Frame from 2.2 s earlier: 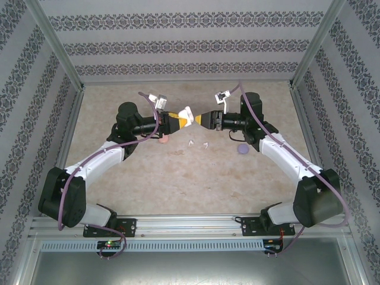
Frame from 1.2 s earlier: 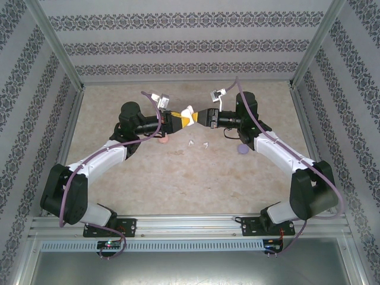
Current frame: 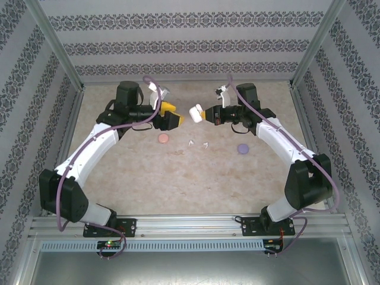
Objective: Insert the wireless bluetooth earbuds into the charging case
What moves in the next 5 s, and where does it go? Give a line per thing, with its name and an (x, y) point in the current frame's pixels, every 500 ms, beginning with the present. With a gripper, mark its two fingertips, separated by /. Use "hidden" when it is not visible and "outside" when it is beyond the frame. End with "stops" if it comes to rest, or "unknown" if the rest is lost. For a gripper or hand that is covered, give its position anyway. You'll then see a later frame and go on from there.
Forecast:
white charging case: (196, 113) (193, 121) (188, 124) (186, 124) (186, 123) (181, 120) (166, 107) (157, 99) (151, 103) (145, 107) (142, 109)
robot's left gripper: (175, 109)/(183, 119) (180, 118)/(185, 125) (183, 121)/(185, 127) (183, 124)/(185, 128) (184, 125)/(184, 127) (178, 124)/(179, 125) (166, 109)/(168, 111) (158, 101)/(161, 103) (148, 105)/(152, 107) (145, 111)/(149, 112) (143, 112)/(147, 113)
robot's right gripper: (202, 115)/(203, 115) (201, 122)/(202, 122) (192, 124)/(192, 124) (190, 123)/(191, 123) (190, 123)/(190, 123) (200, 119)/(207, 116) (203, 123)/(218, 123) (220, 115)/(243, 116) (231, 107)/(255, 108) (202, 120)/(223, 122) (192, 137)/(205, 141)

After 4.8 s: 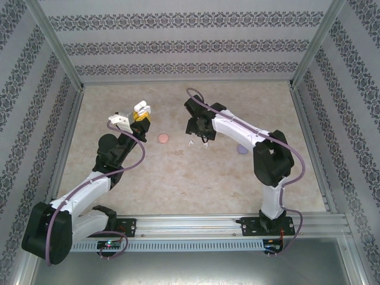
white charging case: (142, 109) (143, 109) (144, 110) (145, 110) (145, 111) (146, 111) (147, 110) (148, 110) (155, 105) (160, 102) (162, 100)
robot's left gripper: (143, 112)/(147, 113) (144, 112)/(148, 113) (145, 112)/(149, 114) (146, 113)/(149, 114) (146, 113)/(150, 114) (147, 113)/(150, 115) (148, 114)/(152, 116) (149, 113)/(152, 115) (156, 108)/(159, 111) (160, 104)/(164, 107) (163, 101)/(167, 104)
robot's right gripper: (193, 131)/(208, 135) (189, 137)/(200, 143) (189, 140)/(197, 146) (188, 140)/(196, 145) (189, 141)/(196, 145) (190, 141)/(195, 144) (190, 141)/(194, 143) (191, 130)/(195, 132) (193, 100)/(198, 102) (191, 88)/(197, 89) (178, 91)/(184, 89)

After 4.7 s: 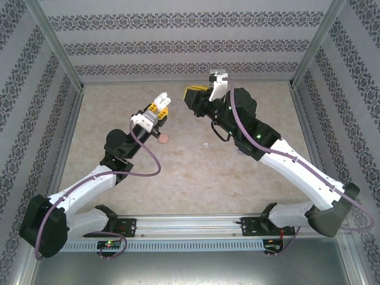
robot's right gripper: (186, 90)/(192, 89) (172, 91)/(177, 89) (164, 94)/(169, 93) (161, 96)/(166, 95) (160, 97)/(165, 95) (162, 99)/(166, 97) (164, 100)/(167, 99) (161, 99)/(165, 98) (160, 100)/(166, 98) (161, 99)/(175, 95) (178, 95)/(191, 95)

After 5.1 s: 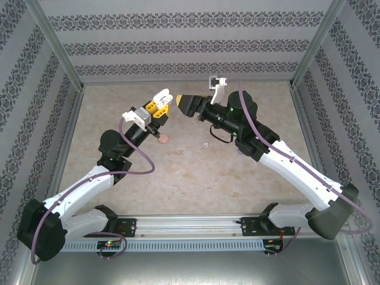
white charging case: (163, 99) (161, 113) (158, 122) (156, 124) (156, 125) (156, 125) (157, 125) (157, 125) (157, 125) (157, 125) (159, 121)
white earbud: (167, 99) (166, 113) (162, 122) (160, 124) (160, 125) (160, 125) (161, 125) (161, 125) (161, 125) (161, 125) (164, 121)
robot's left gripper: (163, 101)/(167, 105) (164, 115)/(168, 118) (158, 125)/(162, 128) (156, 126)/(160, 129) (157, 127)/(160, 130) (157, 127)/(160, 130) (157, 127)/(161, 130) (158, 127)/(161, 131) (158, 127)/(161, 130) (158, 127)/(161, 130) (160, 123)/(163, 127)
robot's right gripper: (178, 97)/(189, 98) (202, 105)/(216, 110) (206, 137)/(221, 139) (205, 139)/(217, 141) (202, 140)/(214, 142) (204, 142)/(213, 143) (203, 143)/(212, 144) (204, 143)/(211, 144) (204, 143)/(209, 143) (207, 140)/(211, 140) (198, 116)/(203, 116)

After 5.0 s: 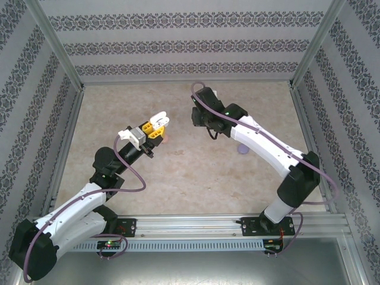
white charging case: (159, 121) (169, 118) (174, 115) (178, 113) stops
white earbud: (164, 121) (174, 118) (178, 116) (182, 114) hidden hidden hidden hidden hidden hidden hidden
robot's left gripper: (160, 123)/(163, 126) (169, 120)/(172, 124) (179, 115)/(182, 119) stops
robot's right gripper: (198, 115)/(203, 116) (197, 97)/(204, 97) (190, 99)/(196, 97) (186, 100)/(192, 97) (183, 105)/(188, 102) (182, 106)/(188, 104) (182, 109)/(187, 106) (181, 110)/(187, 106) (180, 111)/(187, 106) (181, 112)/(189, 107) (181, 114)/(192, 108)

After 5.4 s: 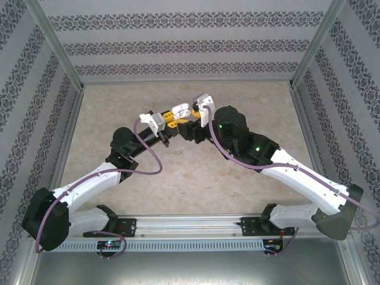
white charging case: (181, 112) (181, 112) (183, 117) (186, 125) (188, 128) (189, 128) (194, 133) (201, 141) (203, 145) stops
white earbud: (186, 112) (185, 112) (187, 118) (190, 126) hidden hidden hidden hidden hidden hidden hidden
white earbud: (179, 115) (179, 115) (180, 120) (183, 128) hidden hidden hidden hidden hidden hidden hidden
robot's left gripper: (181, 114)/(184, 118) (181, 114)/(184, 117) (182, 117)/(185, 121) (186, 129)/(188, 133) (187, 129)/(189, 133) (189, 128)/(191, 132) (192, 127)/(194, 129) (200, 141)/(202, 141) (199, 145)/(204, 143) (184, 138)/(197, 134) (140, 106)/(162, 108)
robot's right gripper: (179, 122)/(192, 113) (184, 115)/(202, 106) (194, 96)/(211, 94) (189, 99)/(191, 99) (184, 114)/(186, 114) (202, 123)/(205, 123) (233, 129)/(240, 132) (235, 135)/(243, 139) (233, 133)/(243, 137) (231, 124)/(251, 133) (256, 114)/(279, 122)

